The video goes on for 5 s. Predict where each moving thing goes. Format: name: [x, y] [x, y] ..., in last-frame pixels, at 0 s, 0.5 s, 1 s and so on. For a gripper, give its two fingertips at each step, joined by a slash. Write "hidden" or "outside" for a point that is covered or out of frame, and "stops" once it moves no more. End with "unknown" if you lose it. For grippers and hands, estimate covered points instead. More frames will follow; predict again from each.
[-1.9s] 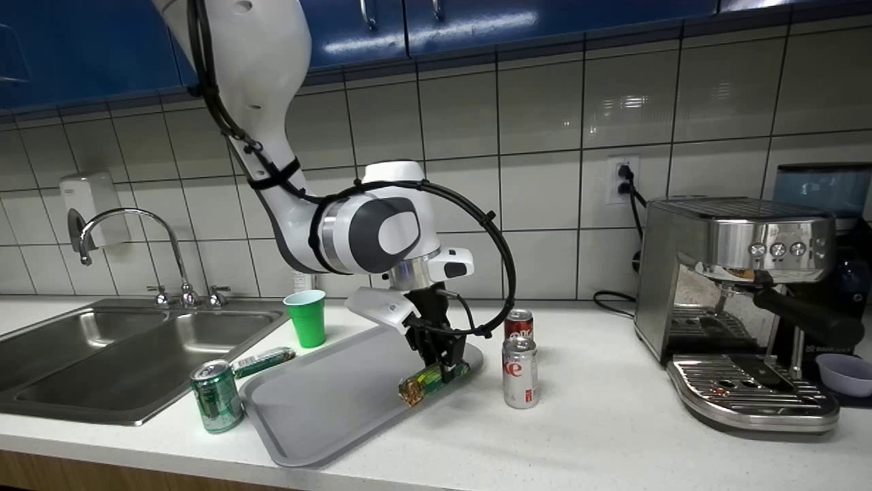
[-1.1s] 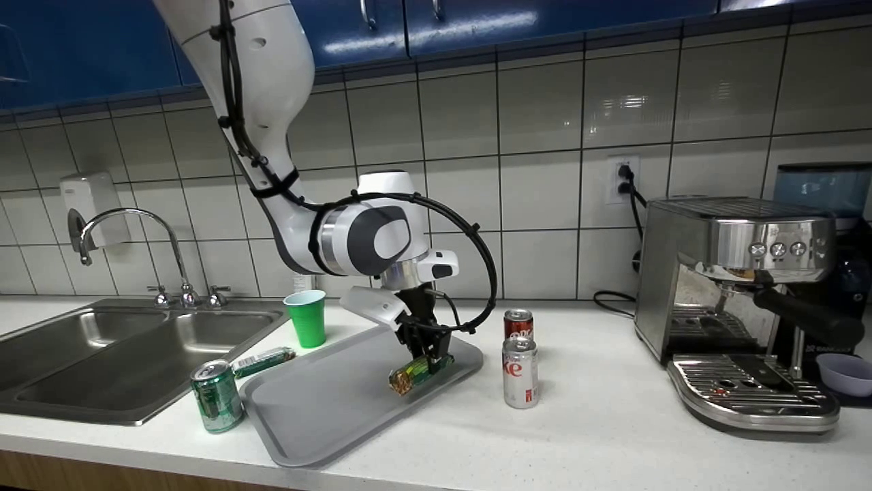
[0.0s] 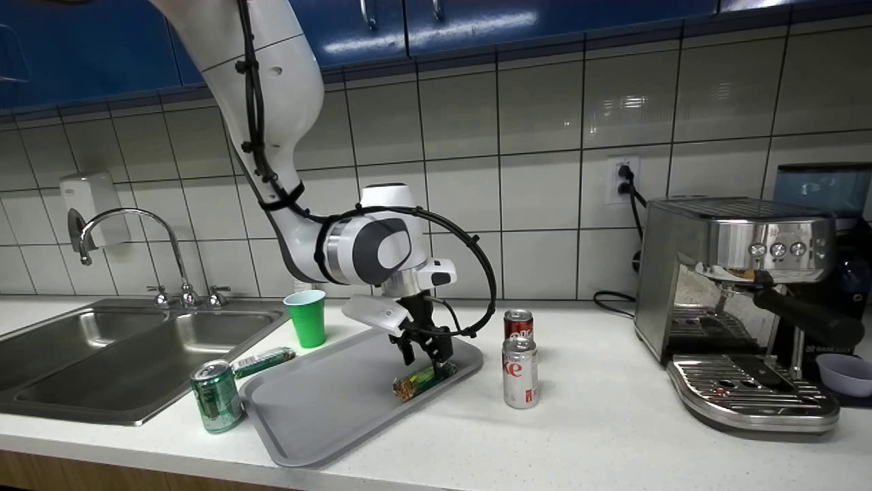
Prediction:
gripper: [440, 375]/[411, 365] [433, 361]/[397, 350] [411, 344]/[374, 336] [392, 331]/[353, 326] [376, 314]/[337, 311] [360, 303]/[322, 301] [349, 295]/[311, 294] [341, 297]/[303, 296] [337, 300]/[300, 299] [338, 301]/[302, 300] [329, 306]/[314, 305]

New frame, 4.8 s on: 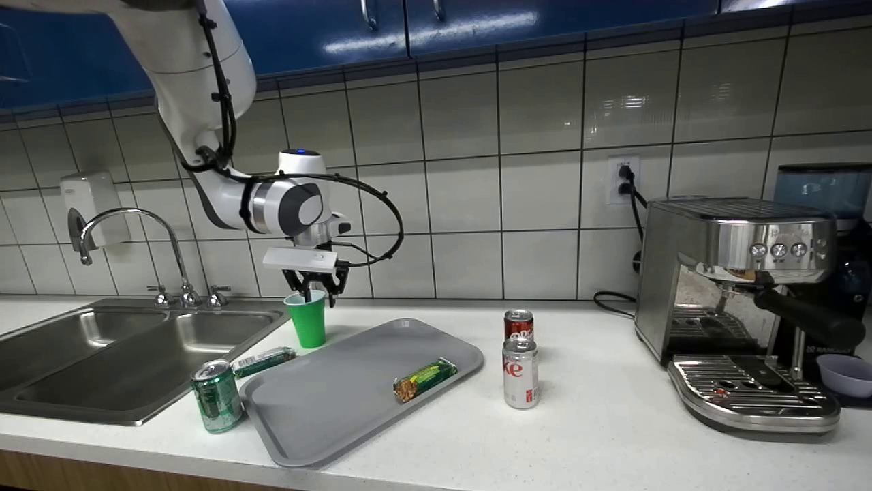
green plastic cup: [308, 318] [307, 316] [306, 314] [311, 309] [320, 302] [334, 303] [354, 311] [373, 319] [381, 326] [388, 331] [388, 331]
gripper: [333, 304]/[309, 304] [322, 306]/[320, 306] [322, 303]/[320, 303] [323, 292]/[321, 292] [332, 286]/[330, 285] [351, 287]/[349, 287] [373, 295]/[371, 295] [393, 305]/[391, 305] [399, 312]/[397, 311] [409, 313]/[387, 311] [417, 307]/[377, 304]

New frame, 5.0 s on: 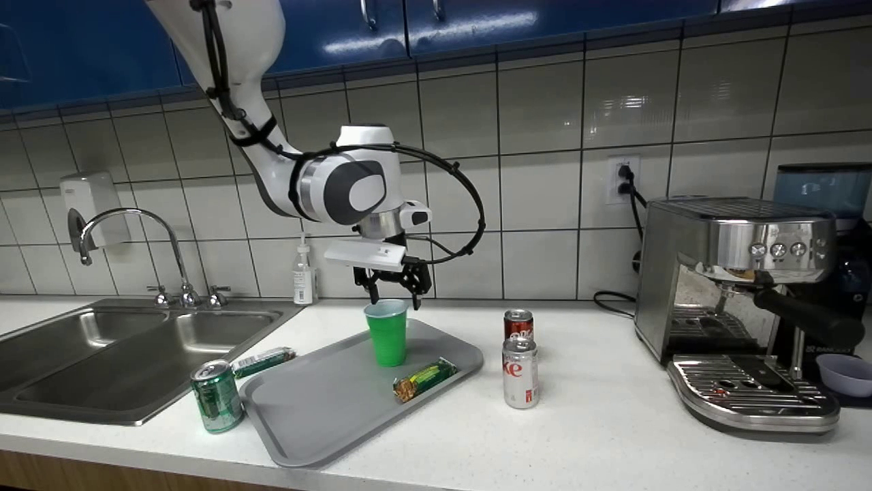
gripper: [417, 307]/[377, 304] [404, 298]/[364, 295] [379, 296]/[338, 294] [357, 295]/[316, 293] [332, 296]/[290, 295] [313, 302]/[269, 303] [286, 309]/[239, 312] [254, 314]/[206, 317] [230, 332]/[181, 334] [221, 351]/[173, 352] [216, 369]/[170, 368]

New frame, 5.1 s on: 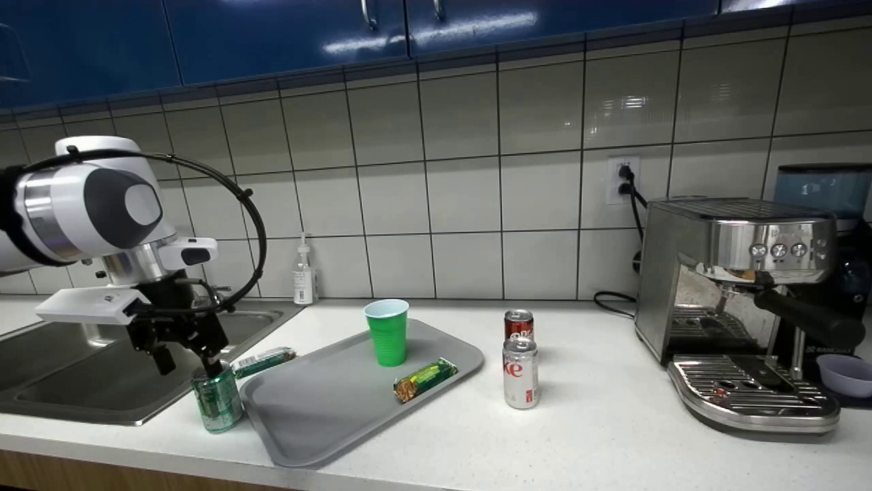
green soda can: [218, 397] [218, 397] [218, 397] [217, 395] [215, 389] [212, 383] [217, 370] [241, 353] [272, 351] [298, 354] [315, 361]
gripper: [216, 372]/[169, 371] [216, 385]/[171, 384] [224, 383]/[180, 382] [231, 381]/[188, 380] [227, 384]/[198, 383] [222, 378]/[193, 377] [227, 361]/[198, 361] [250, 345]/[223, 343] [284, 343]/[258, 341] [309, 347]/[283, 344] [327, 354]/[299, 350]

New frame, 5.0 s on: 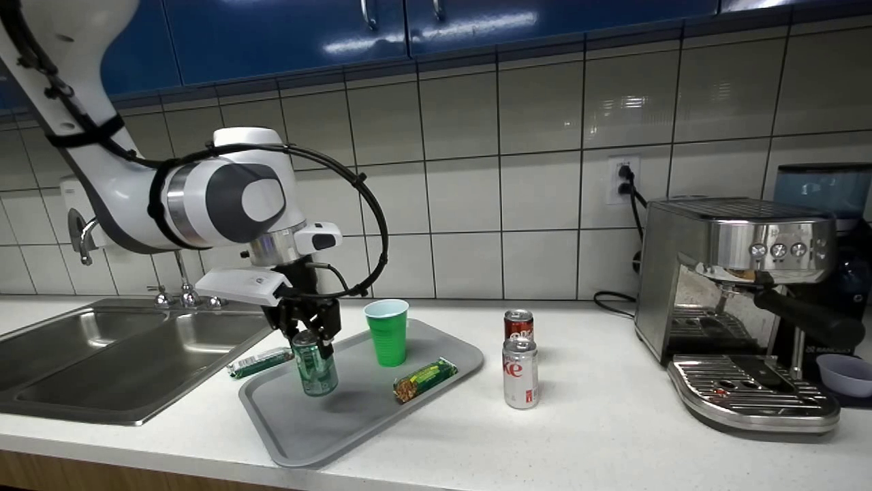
green soda can: [315, 361] [325, 372] [328, 382] [330, 386] stops
gripper: [327, 354]/[299, 350] [338, 364]/[309, 360] [341, 374]/[311, 370] [344, 376]/[311, 371] [349, 368]/[305, 362] [344, 346]/[299, 341] [320, 338]/[276, 335] [288, 336]/[247, 332] [269, 332]/[231, 329] [261, 337]/[226, 332] [250, 343]/[219, 337]

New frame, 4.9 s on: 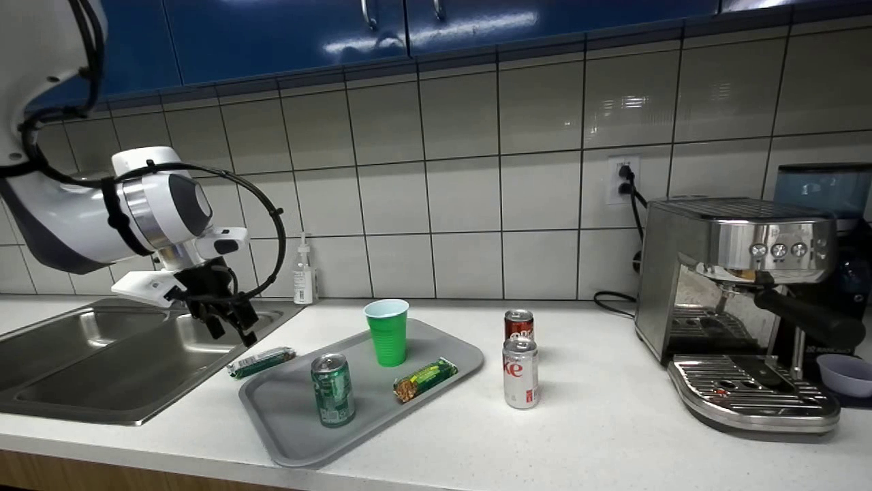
gripper: [251, 342]/[220, 337] [254, 346]/[225, 340] [259, 349]/[232, 343] [255, 357]/[232, 350] [255, 362]/[234, 353] [255, 365]/[236, 354] [255, 365]/[237, 355] [252, 368]/[244, 362] [249, 367]/[240, 361] [240, 359]/[231, 354] [236, 352]/[226, 347]

